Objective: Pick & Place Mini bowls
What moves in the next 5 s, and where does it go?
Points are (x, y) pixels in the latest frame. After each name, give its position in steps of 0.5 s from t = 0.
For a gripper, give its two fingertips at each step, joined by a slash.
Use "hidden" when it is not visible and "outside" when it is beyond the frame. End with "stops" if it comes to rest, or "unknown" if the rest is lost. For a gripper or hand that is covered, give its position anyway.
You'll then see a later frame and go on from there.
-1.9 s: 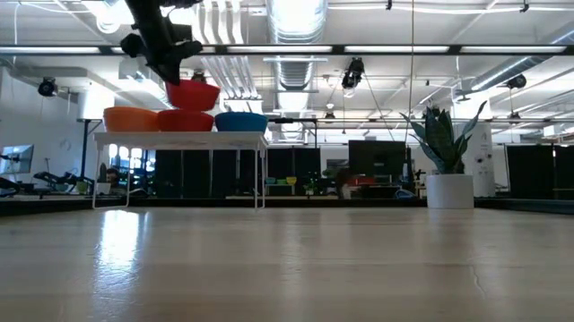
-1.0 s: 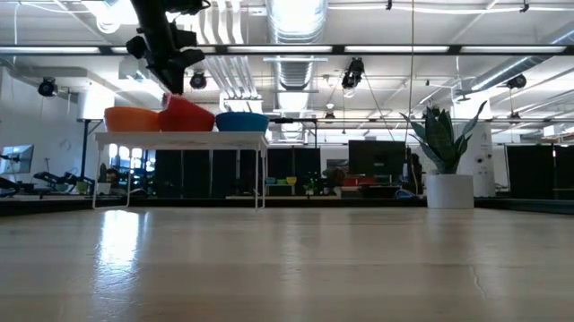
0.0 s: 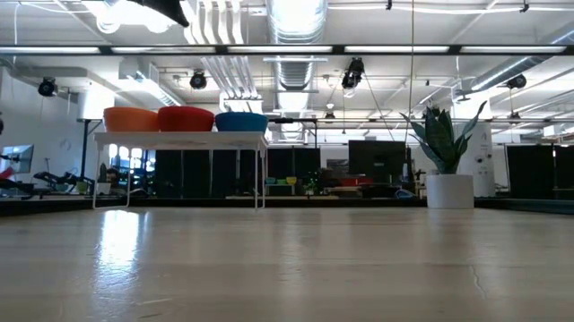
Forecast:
blue mini bowl: hidden hidden hidden hidden hidden hidden (572, 154) (460, 148) (366, 143) (313, 159) (295, 183)
left gripper: (189, 26)/(186, 25) outside outside outside outside outside outside outside outside outside (182, 1)/(179, 0)
right gripper: outside outside outside outside outside outside outside (420, 131)/(423, 131) (367, 132)/(370, 131) (323, 155)/(326, 154) (310, 181)/(312, 180)

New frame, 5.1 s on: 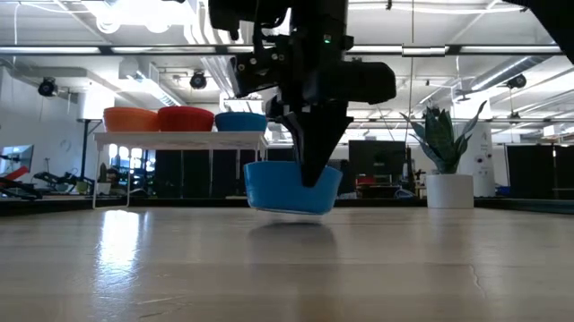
blue mini bowl: (292, 187) (289, 188) (286, 201) (286, 201) (286, 201) (286, 201) (286, 201) (286, 201) (286, 201) (286, 201) (279, 195)
left gripper: (182, 1)/(179, 0) (183, 3)/(179, 2) (184, 4)/(180, 3) (196, 14)/(192, 14) (219, 50)/(215, 51) (237, 80)/(233, 81) (251, 120)/(245, 121) (260, 160)/(254, 160) (261, 172)/(253, 175) (261, 182)/(252, 184) (253, 187)/(248, 189)
right gripper: (308, 186)/(310, 184) (306, 187)/(309, 185) (305, 164)/(300, 163) (289, 72)/(286, 74) outside outside outside outside outside outside outside

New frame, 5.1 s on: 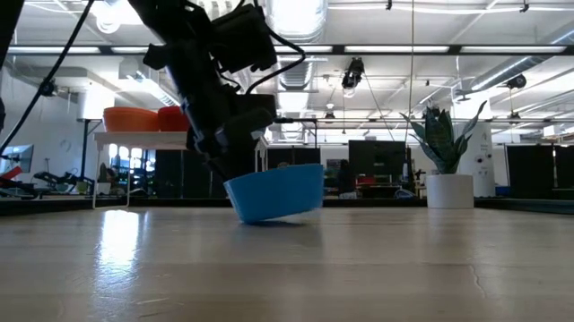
blue mini bowl: (275, 192) (269, 189) (263, 61) (255, 77) (247, 93) (244, 99) (239, 113) (239, 114) (242, 117) stops
left gripper: (249, 188)/(247, 190) (261, 169)/(258, 173) (237, 57)/(235, 59) (235, 73)/(233, 74) (232, 88)/(231, 90) (231, 95)/(230, 96) (233, 98)/(227, 98) (229, 93)/(223, 94) (222, 102)/(219, 102) (217, 86)/(213, 86) (204, 38)/(201, 38)

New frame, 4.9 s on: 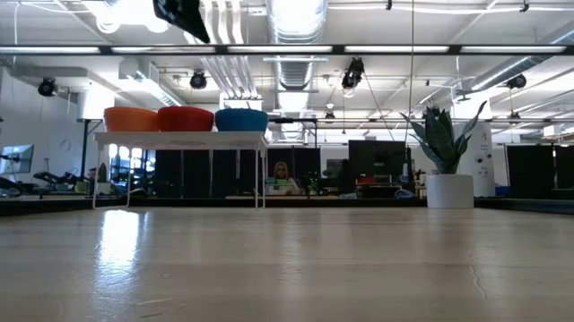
left gripper: (209, 42)/(206, 42) (183, 20)/(180, 20) (152, 9)/(149, 9) outside outside outside outside outside (123, 9)/(120, 9) (140, 41)/(138, 41) (150, 64)/(148, 64)

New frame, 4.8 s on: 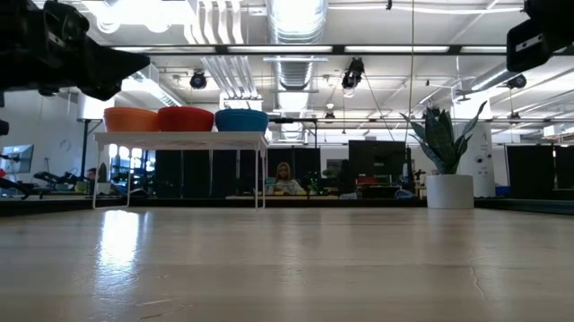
left gripper: (150, 60)/(148, 61) (152, 69)/(149, 70) (152, 80)/(150, 81) stops

